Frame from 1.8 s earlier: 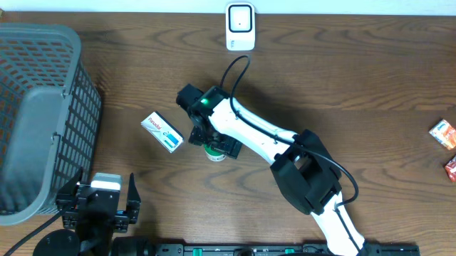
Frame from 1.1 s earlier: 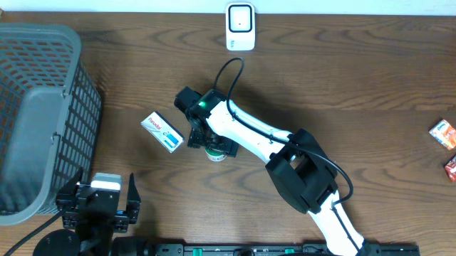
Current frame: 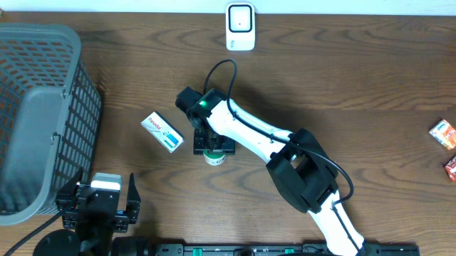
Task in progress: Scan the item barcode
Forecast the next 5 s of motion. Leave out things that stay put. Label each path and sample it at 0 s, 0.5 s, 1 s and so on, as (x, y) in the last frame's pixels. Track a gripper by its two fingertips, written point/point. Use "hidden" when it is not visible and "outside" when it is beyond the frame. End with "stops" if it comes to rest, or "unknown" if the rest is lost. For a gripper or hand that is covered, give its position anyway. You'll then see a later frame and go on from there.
white bottle with green cap: (214, 152) (230, 145) (226, 135) (221, 124) (211, 91) (209, 42) (219, 14) hidden (255, 13) (319, 9) (404, 67)
robot's right gripper: (205, 153)/(225, 154) (217, 146)/(237, 154) (230, 144)/(249, 153) (218, 128)/(235, 135) (186, 94)/(203, 93) (198, 43)/(218, 34) (225, 9)/(245, 4) (225, 3)/outside (236, 14)/(255, 8) (296, 21)/(317, 13) (409, 75)/(432, 82)

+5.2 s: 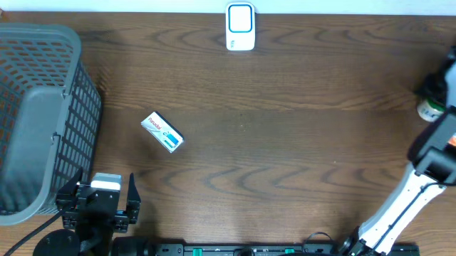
white bottle with green cap: (432, 108) (444, 114) hidden (445, 114) stops
white and blue Panadol box: (162, 132) (162, 132) (162, 132) (162, 132) (162, 132) (162, 132) (162, 132) (170, 131) (202, 122) (227, 121) (232, 125)
orange tissue packet: (444, 134) (448, 142) hidden (449, 144) stops
robot's right gripper: (429, 96)/(452, 108) (449, 94)/outside outside/(430, 25) (202, 87)/(235, 82) (153, 131)/(177, 108) (145, 132)/(167, 110) (147, 135)/(168, 115) (160, 133)/(175, 119) (204, 124)/(216, 116) (230, 129)/(244, 119) (214, 122)/(240, 104)

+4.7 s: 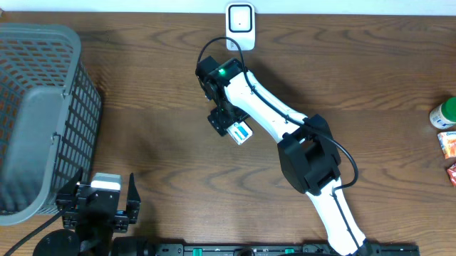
white and blue Panadol box: (232, 125) (232, 125) (232, 126) (232, 128) (233, 129) (233, 129) (234, 131) (236, 134) (233, 131) (224, 122) (224, 120)
robot's right gripper: (225, 131)/(247, 115) (213, 121)/(238, 103) (218, 127)/(235, 115) (223, 129)/(237, 120) (222, 129)/(239, 120) (216, 127)/(235, 115) (221, 126)/(232, 120) (226, 130)/(235, 125) (225, 128)/(233, 127) (212, 112)/(217, 113) (212, 112)/(217, 113)

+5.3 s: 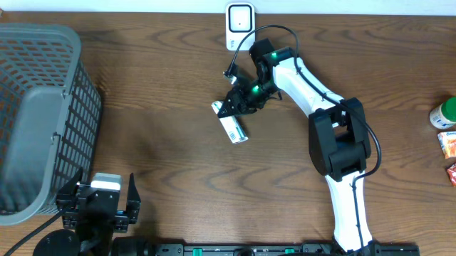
white and blue Panadol box: (229, 122) (241, 103) (219, 63) hidden hidden hidden (244, 109) (244, 112) (244, 113) (245, 115) (239, 124)
robot's right gripper: (221, 115)/(227, 115) (229, 92)/(241, 86) (232, 59)/(249, 49) (211, 74)/(239, 58) (210, 72)/(238, 68) (218, 72)/(231, 71) (238, 103)/(248, 101) (235, 134)/(261, 117) (230, 115)/(257, 102) (237, 107)/(249, 101) (233, 126)/(242, 122)

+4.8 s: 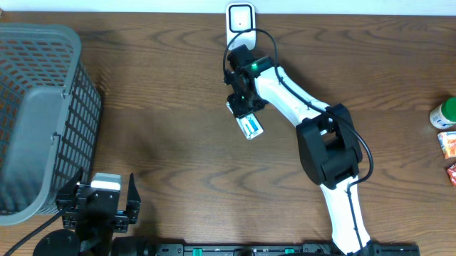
white and blue Panadol box: (245, 119) (232, 131) (230, 132) (241, 112) hidden hidden (250, 23) (242, 19) (238, 16) (269, 23) (384, 36)
robot's right gripper: (237, 114)/(246, 110) (223, 130)/(231, 128) (216, 130)/(222, 128) (232, 107)/(239, 101) (238, 70)/(244, 62) (230, 23)/(235, 14) (238, 13)/(241, 5) (237, 15)/(238, 7) (226, 15)/(227, 7) (254, 12)/(256, 3) (381, 33)/(390, 27)

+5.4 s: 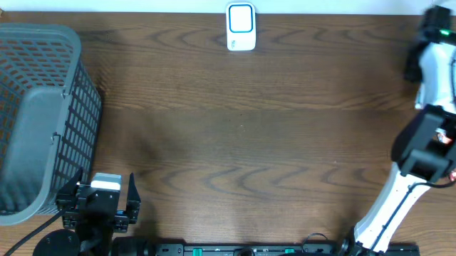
white and blue Panadol box: (426, 90) (412, 107) (410, 110) stops
robot's left gripper: (84, 166)/(131, 174) (84, 166)/(131, 174) (84, 166)/(131, 174) (84, 166)/(130, 173) (95, 169)/(137, 176) (113, 186)/(149, 194) (113, 186)/(149, 194) (110, 157)/(150, 167) (118, 139)/(155, 146) (124, 142)/(158, 149) (123, 143)/(157, 149)
robot's right gripper: (429, 78)/(441, 79) (435, 92)/outside outside outside (444, 7)/outside (435, 51)/outside (424, 43)/outside (422, 41)/outside (425, 39)/outside (425, 39)/outside (440, 55)/outside

